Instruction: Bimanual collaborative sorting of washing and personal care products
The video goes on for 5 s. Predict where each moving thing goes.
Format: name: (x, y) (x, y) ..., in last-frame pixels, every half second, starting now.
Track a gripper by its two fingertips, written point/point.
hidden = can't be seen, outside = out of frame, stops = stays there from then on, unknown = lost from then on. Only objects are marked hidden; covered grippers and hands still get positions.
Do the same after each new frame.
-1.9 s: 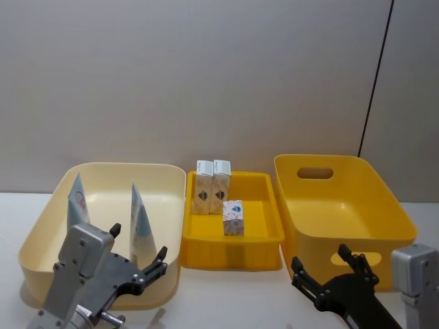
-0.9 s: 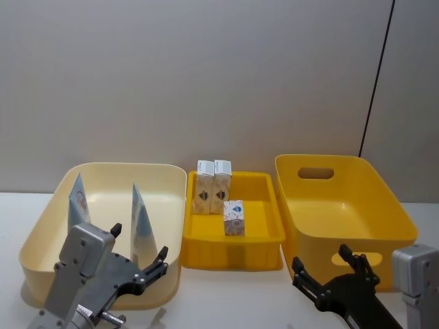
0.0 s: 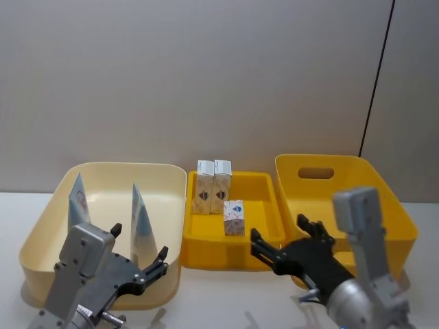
robot's right gripper: (253, 231)/(298, 216) (221, 219)/(264, 204) (204, 206)/(245, 190) (206, 197)/(247, 184) (209, 204)/(250, 193) (211, 214)/(252, 203) (216, 212)/(257, 201) (217, 212)/(257, 201) (218, 216)/(258, 205) (224, 215)/(251, 207) (229, 214)/(247, 209)

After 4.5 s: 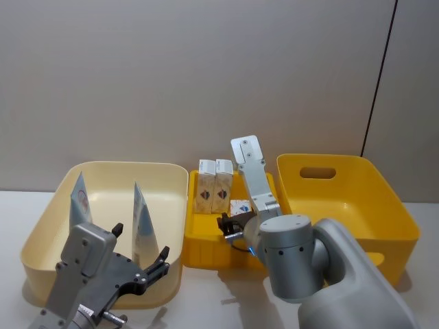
small floral-patterned carton: (239, 225) (239, 224) (241, 215) (247, 179) (276, 138) (323, 119) (348, 131) (342, 196) (342, 215) stops
robot's left gripper: (119, 224)/(164, 248) (119, 224)/(164, 248) (119, 224)/(164, 248) (119, 224)/(164, 248) (119, 224)/(164, 248) (119, 224)/(164, 248) (119, 224)/(164, 248) (119, 224)/(164, 248) (119, 224)/(164, 248) (125, 217)/(168, 241) (127, 217)/(168, 242)
robot's right gripper: (224, 215)/(251, 207) (229, 214)/(247, 209) (228, 208)/(246, 203) (232, 172)/(250, 166) (261, 124)/(281, 119) (320, 99)/(341, 93) (339, 119)/(359, 113) (336, 136)/(361, 128) (327, 145)/(369, 131) stops

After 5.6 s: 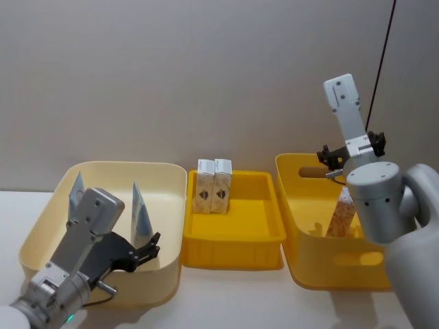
blue and white tube: (142, 232) (142, 232) (140, 232) (142, 232) (143, 229) (143, 226) (143, 225) (143, 225) (143, 225) (142, 207) (144, 157)
robot's left gripper: (116, 209)/(156, 234) (120, 203)/(158, 229) (117, 196)/(155, 222) (127, 192)/(164, 217) (137, 193)/(163, 211) (145, 199)/(155, 206) (146, 199)/(155, 205) (146, 199)/(155, 205) (146, 199)/(155, 205) (145, 181)/(154, 187) (146, 123)/(156, 129)

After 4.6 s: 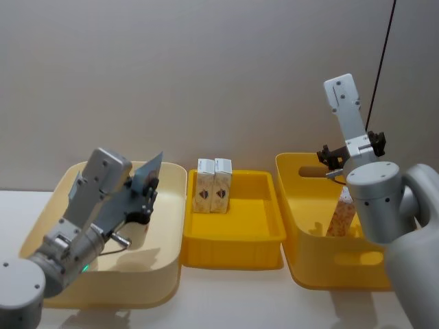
blue and white tube: (141, 203) (145, 142) (148, 93) (148, 80) (147, 88) (146, 95) (149, 100) (151, 106) (153, 113) (151, 115) (151, 116)
robot's left gripper: (145, 172)/(154, 178) (147, 109)/(157, 116) (151, 51)/(162, 58) (148, 45)/(160, 52) (146, 56)/(157, 62) (146, 63)/(157, 69) (149, 68)/(160, 74) (154, 75)/(165, 81) (155, 81)/(166, 87) (151, 83)/(162, 89) (151, 83)/(162, 89)
robot's right gripper: (327, 147)/(369, 133) (325, 147)/(367, 133) (305, 146)/(345, 128) (278, 150)/(316, 128) (261, 150)/(298, 128) (235, 156)/(271, 133) (206, 168)/(240, 142) (172, 182)/(202, 152) (140, 184)/(168, 150) (154, 185)/(182, 150) (168, 179)/(196, 144)

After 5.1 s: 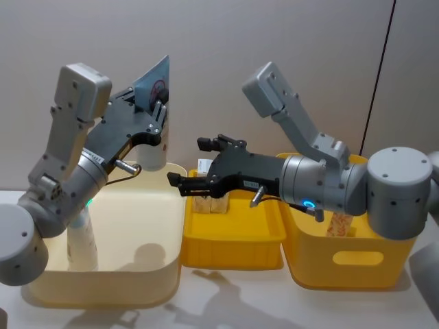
blue and white tube: (152, 117) (163, 115) (171, 110) (178, 108) (187, 108) (193, 110) (196, 110) (197, 110) stops
robot's left gripper: (152, 83)/(163, 89) (164, 81)/(174, 88) (174, 73)/(185, 80) (180, 73)/(191, 80) (191, 77)/(202, 85) (198, 79)/(209, 86) (202, 79)/(212, 86) (203, 79)/(213, 86) (203, 79)/(213, 86) (203, 79)/(213, 86) (198, 73)/(221, 90)
robot's right gripper: (170, 176)/(198, 141) (174, 164)/(204, 132) (170, 165)/(200, 133) (173, 159)/(203, 129) (170, 155)/(202, 127) (165, 154)/(197, 127) (162, 151)/(192, 126) (165, 147)/(187, 129) stops

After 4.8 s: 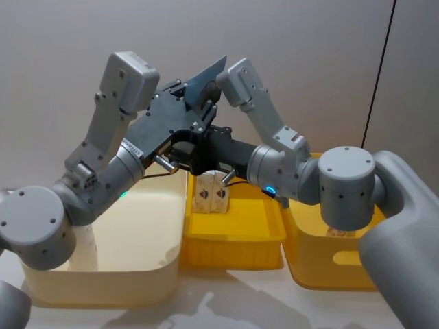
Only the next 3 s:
blue and white tube: (198, 110) (205, 108) (246, 101) (293, 101) (314, 112) (318, 131) (320, 147)
robot's left gripper: (201, 77)/(216, 88) (192, 69)/(227, 95) (187, 66)/(231, 98) stops
robot's right gripper: (165, 146)/(186, 128) (175, 143)/(197, 126) (217, 132)/(240, 118) (268, 128)/(293, 118) (303, 141)/(326, 131) (308, 165)/(329, 153) (309, 192)/(328, 177)

